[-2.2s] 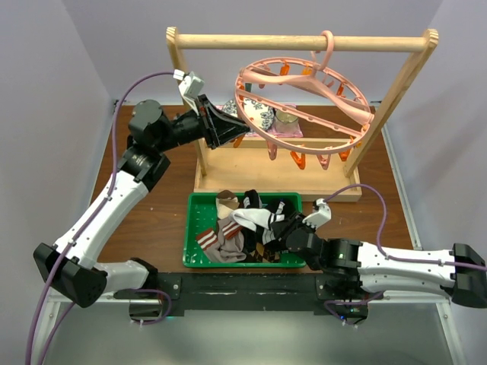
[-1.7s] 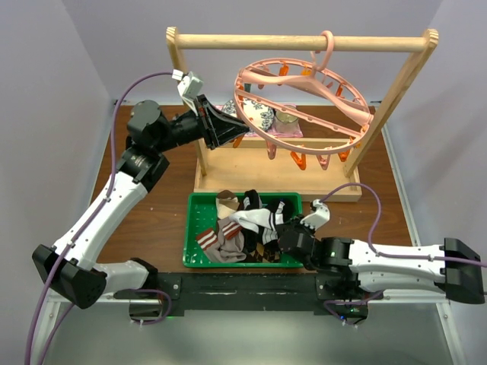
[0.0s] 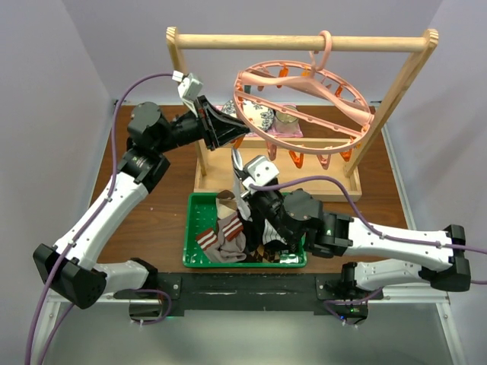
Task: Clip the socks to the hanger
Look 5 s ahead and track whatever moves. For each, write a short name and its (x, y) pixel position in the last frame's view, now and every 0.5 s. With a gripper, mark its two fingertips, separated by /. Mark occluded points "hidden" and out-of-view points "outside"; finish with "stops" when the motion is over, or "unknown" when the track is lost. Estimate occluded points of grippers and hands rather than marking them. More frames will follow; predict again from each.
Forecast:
pink round clip hanger: (303, 106) (307, 107) (313, 108) (308, 107) (305, 103) (309, 102) (311, 102) stops
white sock with black stripes: (240, 185) (231, 182) (228, 183) (237, 187) (243, 190) (238, 190) (236, 190) (237, 188) (239, 187) stops
robot's left gripper: (248, 125)/(249, 127) (246, 124)/(247, 126) (248, 125)/(250, 127) (251, 130)/(253, 133) (240, 119)/(242, 121) (248, 126)/(251, 128) (248, 124)/(251, 126) (252, 126)/(255, 128) (252, 126)/(255, 128) (253, 127)/(256, 129) (247, 122)/(260, 132)
robot's right gripper: (240, 168)/(240, 168) (239, 157)/(239, 157) (229, 160)/(229, 160) (245, 172)/(245, 172) (249, 174)/(249, 174) (245, 164)/(245, 164) (238, 168)/(238, 168) (240, 164)/(240, 164) (244, 158)/(244, 158) stops

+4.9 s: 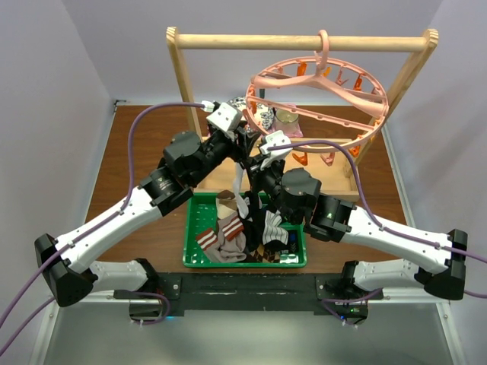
white sock with black stripes: (240, 186) (244, 187) (233, 200) (241, 197) stops
robot's right gripper: (244, 157)/(244, 157) (244, 158)/(244, 158) (244, 163)/(263, 155) (271, 171)/(287, 166) (264, 207)/(280, 207) (273, 202)/(282, 213) (264, 187)/(268, 200) (264, 185)/(266, 199) (266, 185)/(268, 198) (269, 189)/(270, 196) (267, 187)/(267, 187)

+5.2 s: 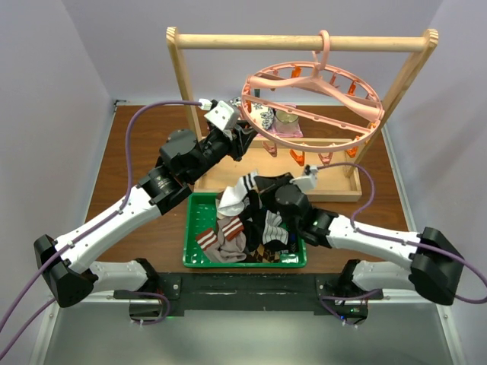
white sock with black stripes: (237, 195) (237, 208) (243, 199) (245, 194) (246, 194) (247, 194) (248, 192) (248, 189) stops
robot's right gripper: (256, 178)/(256, 178) (242, 202)/(242, 202) (253, 189)/(253, 189) (246, 163)/(246, 163) (243, 164)/(243, 164) (245, 157)/(245, 157) (245, 157)/(245, 157) (248, 152)/(248, 152) stops

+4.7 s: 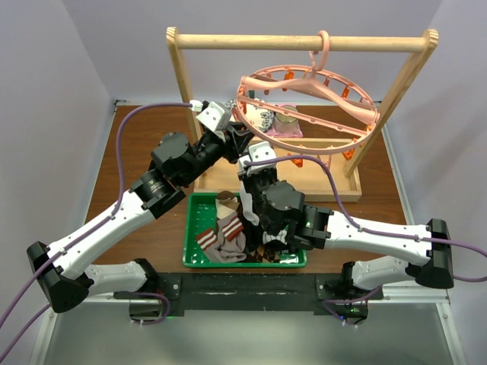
pink round clip hanger: (307, 108) (305, 108) (304, 108) (303, 108) (303, 107) (306, 107) (312, 105) (319, 104) stops
white sock with black stripes: (247, 189) (248, 188) (248, 186) (242, 182) (241, 180) (242, 180) (238, 183) hidden hidden hidden (266, 149)
robot's left gripper: (249, 125)/(255, 129) (249, 125)/(255, 130) (248, 124)/(254, 129) (247, 122)/(253, 126) (241, 119)/(252, 127) (225, 111)/(253, 128) (221, 124)/(245, 145) (199, 121)/(227, 139) (175, 120)/(206, 132) (223, 148)/(241, 164) (237, 133)/(255, 153)
robot's right gripper: (249, 153)/(249, 153) (247, 151)/(247, 151) (245, 148)/(245, 148) (242, 146)/(242, 146) (242, 146)/(242, 146) (242, 146)/(242, 146) (241, 147)/(241, 147) (225, 137)/(225, 137) (207, 133)/(231, 126) (250, 137)/(273, 130) (260, 148)/(282, 141)

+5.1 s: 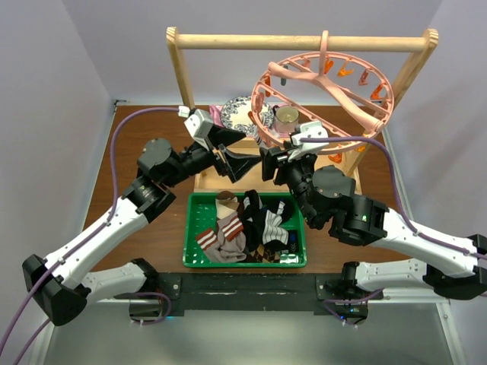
pink round clip hanger: (322, 103) (319, 102) (317, 101) (317, 101) (317, 101) (315, 102) (313, 103) (311, 104) (304, 103) (307, 102) (309, 100)
white sock with black stripes: (266, 149) (266, 156) (266, 163) (265, 165) (263, 164) (257, 163) (249, 160) (238, 160) (229, 163) (234, 161) (239, 158)
robot's left gripper: (246, 135)/(262, 157) (263, 150)/(273, 170) (264, 136)/(276, 151) (262, 135)/(274, 149) (262, 134)/(273, 147) (260, 132)/(271, 144) (239, 125)/(251, 139) (253, 138)/(264, 155) (257, 142)/(263, 150) (263, 143)/(265, 146) (265, 144)/(267, 146)
robot's right gripper: (262, 147)/(284, 141) (284, 146)/(303, 141) (280, 172)/(298, 165) (293, 174)/(314, 168) (288, 165)/(308, 159) (300, 156)/(302, 156) (276, 160)/(279, 158) (258, 153)/(262, 151) (256, 153)/(261, 151) (258, 154)/(264, 151) (266, 164)/(280, 157)

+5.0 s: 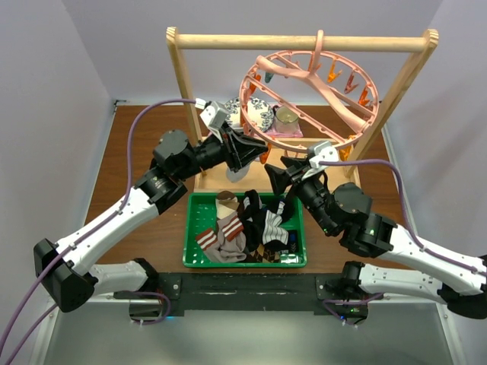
pink round clip hanger: (309, 100) (313, 102) (314, 101) (314, 99) (306, 94) (308, 95) (305, 93) (299, 88) (295, 86) (293, 85) (291, 84)
white sock with black stripes: (239, 158) (248, 155) (247, 151) (245, 146) (245, 147) (247, 146) (246, 144) (243, 142) (242, 141) (241, 140) (232, 141)
robot's left gripper: (265, 144)/(267, 146) (270, 143)/(272, 146) (271, 142)/(272, 144) (268, 135)/(271, 138) (269, 136)/(271, 139) (269, 135)/(271, 138) (268, 135)/(270, 138) stops
robot's right gripper: (266, 164)/(280, 157) (255, 168)/(263, 163) (260, 166)/(264, 163) (265, 157)/(270, 154) (258, 161)/(261, 156) (260, 160)/(262, 158) (259, 161)/(263, 154) (256, 156)/(259, 151) (256, 158)/(259, 152) (262, 155)/(264, 151) (258, 154)/(260, 151)

